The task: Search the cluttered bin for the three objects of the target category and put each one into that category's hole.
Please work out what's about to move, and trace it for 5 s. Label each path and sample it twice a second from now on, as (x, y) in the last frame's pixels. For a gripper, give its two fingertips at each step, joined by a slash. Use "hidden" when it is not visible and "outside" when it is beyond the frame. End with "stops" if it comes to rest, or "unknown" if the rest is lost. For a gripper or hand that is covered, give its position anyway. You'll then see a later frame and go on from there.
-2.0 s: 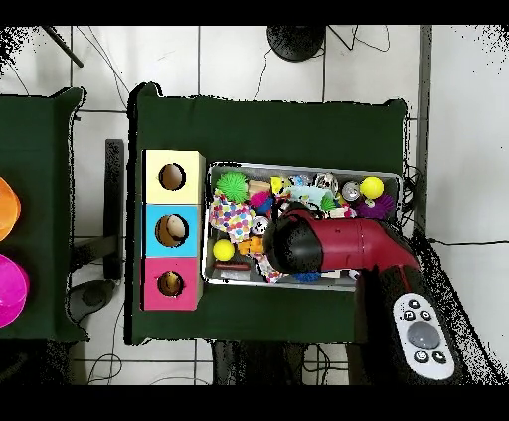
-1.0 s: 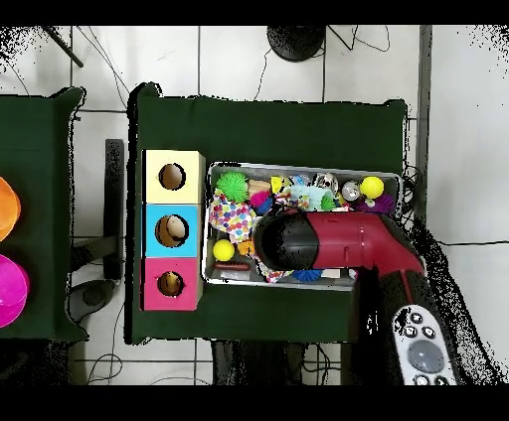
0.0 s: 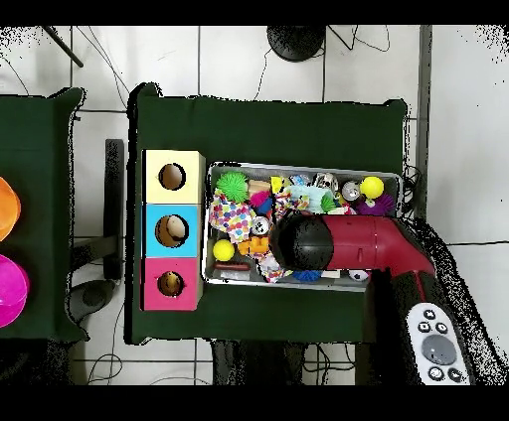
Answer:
polka-dot cloth: (231, 217) (231, 217) (231, 217) (231, 217) (232, 214) (235, 212) (239, 215) (239, 215) (243, 215) (251, 214) (266, 214)
gripper: (300, 219)/(316, 225) (282, 219)/(298, 224) (252, 223)/(268, 227) (238, 222)/(253, 225) (241, 224)/(256, 228) (244, 214)/(258, 219) (253, 219)/(256, 220) (253, 219)/(253, 219) (258, 222)/(258, 222) (266, 221)/(266, 221) (285, 220)/(285, 220)

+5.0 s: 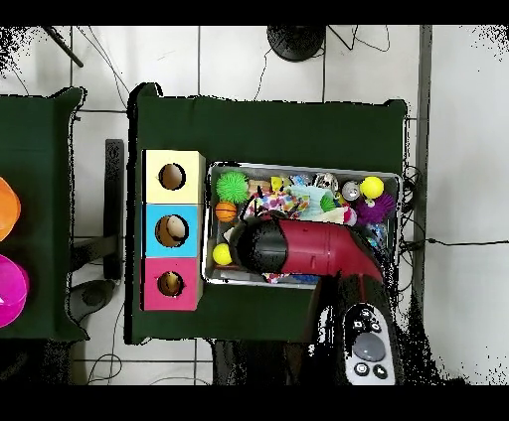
polka-dot cloth: (266, 214) (298, 220) (307, 224) (308, 223) (305, 222) (291, 223) (268, 224) (246, 225) (237, 226) stops
multicolored patterned cloth: (292, 208) (296, 210) (297, 214) (297, 214) (295, 213) (287, 215) (272, 214) (263, 213) stops
gripper: (285, 220)/(285, 220) (321, 231)/(321, 231) (330, 234)/(330, 234) (327, 229)/(327, 229) (321, 223)/(336, 230) (313, 229)/(329, 236) (286, 244)/(302, 250) (277, 241)/(293, 248) (275, 238)/(291, 245) (268, 231)/(283, 237) (253, 230)/(267, 234)

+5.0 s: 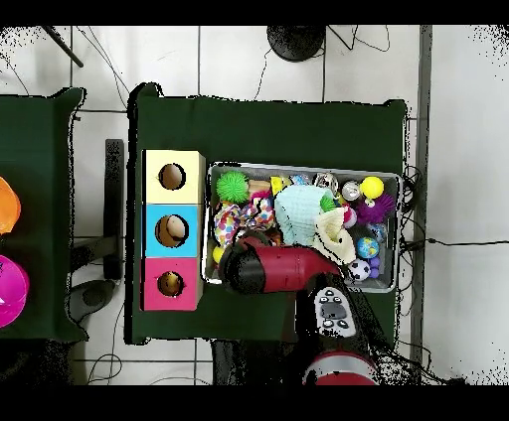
polka-dot cloth: (235, 226) (236, 228) (241, 233) (247, 234) (246, 229) (239, 225) (231, 229) (224, 236) stops
multicolored patterned cloth: (259, 214) (258, 216) (258, 217) (259, 215) (255, 211) (252, 211) (255, 220) (263, 229) (265, 231) stops
gripper: (253, 230)/(267, 234) (253, 234)/(267, 238) (259, 235)/(273, 239) (261, 231)/(274, 237) (255, 225)/(267, 232) (246, 216)/(258, 224) (237, 230)/(248, 239) (227, 261)/(241, 269) (255, 245)/(270, 253) (275, 231)/(290, 239) (299, 234)/(313, 242)

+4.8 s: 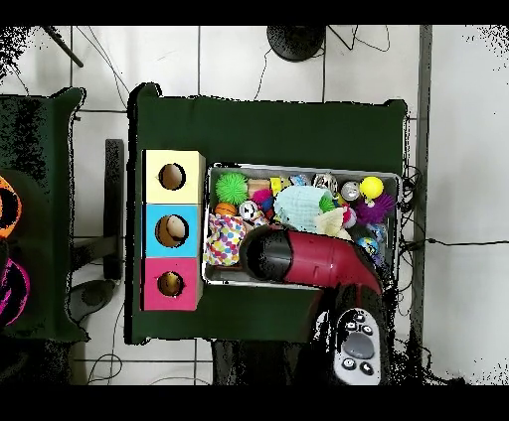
polka-dot cloth: (226, 239) (226, 239) (226, 239) (226, 239) (226, 239) (226, 239) (224, 239) (219, 241) (210, 245) (212, 245) (221, 244)
multicolored patterned cloth: (266, 232) (266, 233) (267, 234) (263, 236) (261, 236) (258, 237) (252, 241) (240, 244) hidden (244, 257) (251, 260)
light blue cloth: (303, 213) (303, 213) (301, 213) (297, 207) (295, 206) (292, 204) (285, 203) (267, 201) (251, 203) (251, 206) (255, 207)
cream cloth: (333, 238) (333, 238) (332, 237) (331, 235) (326, 234) (320, 234) (308, 231) (290, 228) (269, 227) (274, 229) (282, 231)
green spiky ball: (323, 203) (323, 203) (322, 206) (323, 203) (321, 203) (320, 203) (317, 201) (309, 200) stops
silver can: (248, 210) (248, 210) (248, 210) (248, 210) (248, 210) (248, 210) (246, 208) hidden hidden (213, 207) (216, 209)
orange toy block: hidden (253, 246) (253, 246) (253, 249) (252, 249) (248, 252) (244, 254) (238, 260) (231, 268) (235, 268) (236, 268)
gripper: (291, 231)/(305, 239) (305, 241)/(318, 249) (306, 234)/(319, 241) (305, 219)/(316, 225) (304, 223)/(304, 223) (294, 223)/(294, 223) (278, 224)/(278, 224) (255, 233)/(255, 233) (234, 237)/(234, 237) (249, 242)/(249, 242) (261, 238)/(271, 251)

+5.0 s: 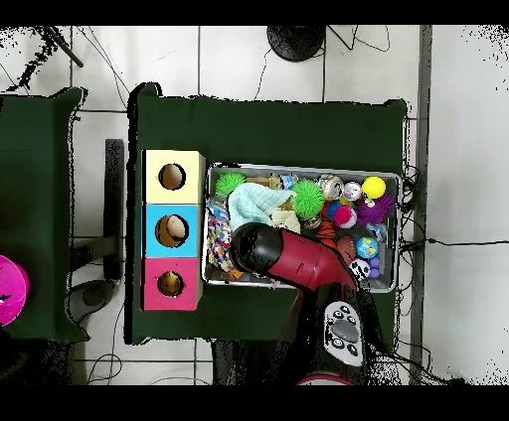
gripper: (261, 238)/(271, 251) (266, 238)/(276, 251) (297, 245)/(308, 256) (333, 243)/(345, 253) (352, 236)/(364, 246) (353, 233)/(365, 242) (358, 231)/(371, 239) (363, 226)/(376, 234) (363, 221)/(376, 228) (364, 213)/(376, 221) (360, 215)/(373, 221)

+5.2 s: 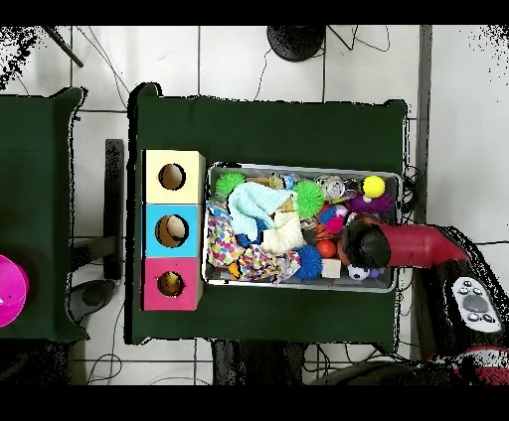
yellow ball: (373, 186) (359, 136) (340, 72) hidden (367, 95) hidden hidden hidden hidden hidden hidden
green spiky ball: (309, 199) (302, 202) (298, 203) (302, 202) (305, 199) stops
purple spiky ball: (371, 203) (364, 195) (370, 207) (371, 209) stops
multicolored pom-pom ball: (333, 218) (326, 216) hidden hidden (322, 226) (319, 228) (316, 229) (314, 228) (319, 225) stops
gripper: (358, 214)/(371, 220) (341, 201)/(356, 203) (326, 190)/(341, 192) (333, 194)/(347, 196) (348, 216)/(361, 224) (340, 231)/(351, 240) (335, 235)/(346, 244) (326, 231)/(338, 239) (324, 228)/(338, 236) (338, 224)/(353, 232) (357, 222)/(371, 231)

